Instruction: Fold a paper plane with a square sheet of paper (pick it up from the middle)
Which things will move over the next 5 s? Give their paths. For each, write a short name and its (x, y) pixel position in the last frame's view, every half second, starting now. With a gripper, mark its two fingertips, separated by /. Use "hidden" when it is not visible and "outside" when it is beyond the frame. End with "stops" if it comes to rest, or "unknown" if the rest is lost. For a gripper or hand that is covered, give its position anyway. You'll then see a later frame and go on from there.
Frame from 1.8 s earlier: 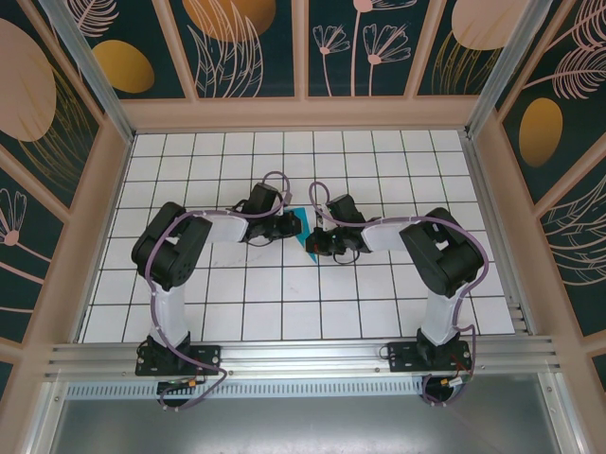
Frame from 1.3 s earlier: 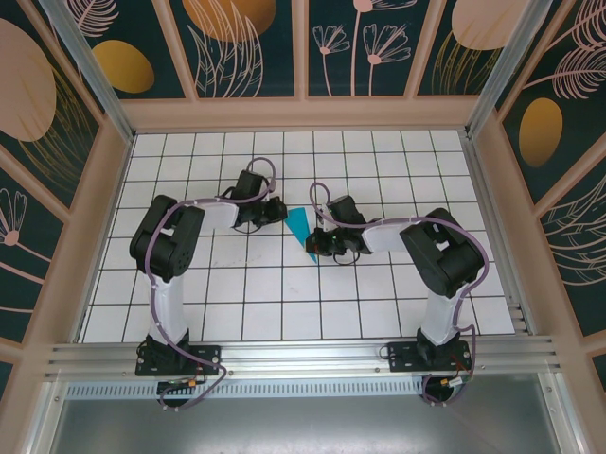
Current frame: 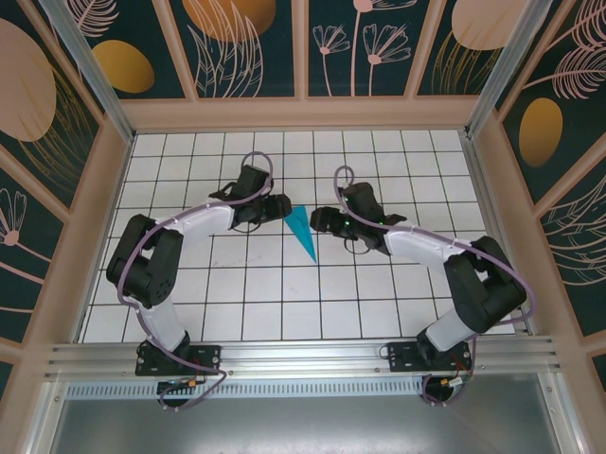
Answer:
blue folded paper plane: (300, 229) (300, 229) (300, 228) (299, 228) (312, 228) (325, 227) (328, 228) (324, 229) (320, 231) stops
robot's left gripper: (271, 213)/(286, 208) (288, 229)/(303, 224) (290, 228)/(297, 225) (289, 231)/(290, 230) (302, 207)/(303, 207) (319, 216)/(319, 216) (313, 226)/(313, 226) (309, 227)/(309, 227) (307, 231)/(307, 230) stops
robot's right gripper: (313, 220)/(331, 224) (339, 225)/(365, 237) (340, 227)/(366, 240) (338, 224)/(364, 237) (340, 218)/(364, 231) (342, 214)/(357, 223) (330, 225)/(341, 231) (318, 226)/(329, 230) (320, 229)/(332, 234) (319, 227)/(333, 231) (313, 234)/(328, 237)

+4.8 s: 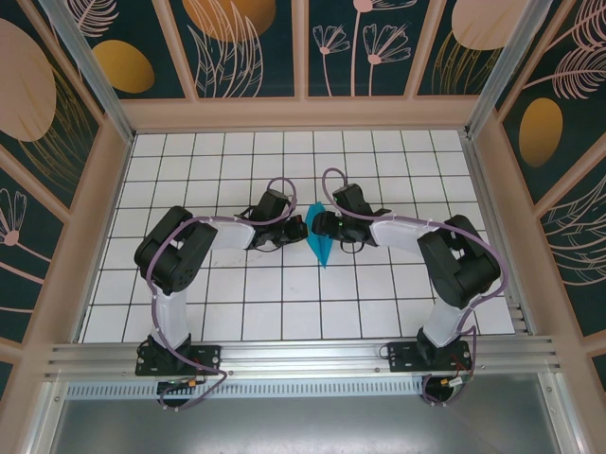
robot's left gripper: (306, 233)/(306, 233) (306, 233)/(306, 233) (306, 233)/(306, 233) (306, 233)/(306, 233) (306, 233)/(306, 233) (306, 233)/(306, 233) (306, 233)/(306, 233) (272, 218)/(283, 213) (260, 222)/(274, 214) stops
robot's right gripper: (316, 227)/(332, 230) (314, 236)/(330, 239) (318, 234)/(335, 238) (316, 239)/(331, 242) (311, 242)/(323, 245) (314, 245)/(324, 247) (318, 244)/(324, 245) (326, 240)/(328, 240) (324, 236)/(331, 237) (327, 233)/(331, 234) (329, 232)/(331, 233)

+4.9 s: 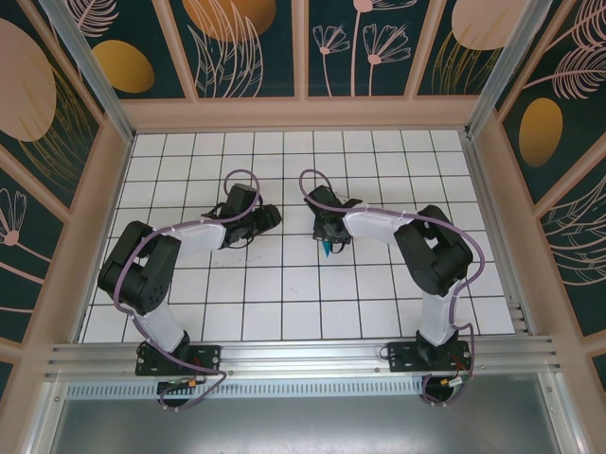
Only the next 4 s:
blue folded paper plane: (325, 224) (321, 214) (320, 201) stops
robot's left gripper: (261, 225)/(276, 217) (257, 226)/(276, 217) (240, 224)/(266, 212) (240, 226)/(266, 213) (222, 206)/(251, 193) (156, 216)/(187, 198) (150, 222)/(183, 209) (157, 212)/(190, 204) (157, 210)/(191, 203)
robot's right gripper: (329, 233)/(330, 233) (325, 224)/(326, 224) (323, 209)/(326, 209) (321, 208)/(327, 208) (329, 159)/(358, 167) (432, 194)/(462, 213) (422, 213)/(453, 225) (423, 201)/(455, 212) (414, 203)/(446, 210)

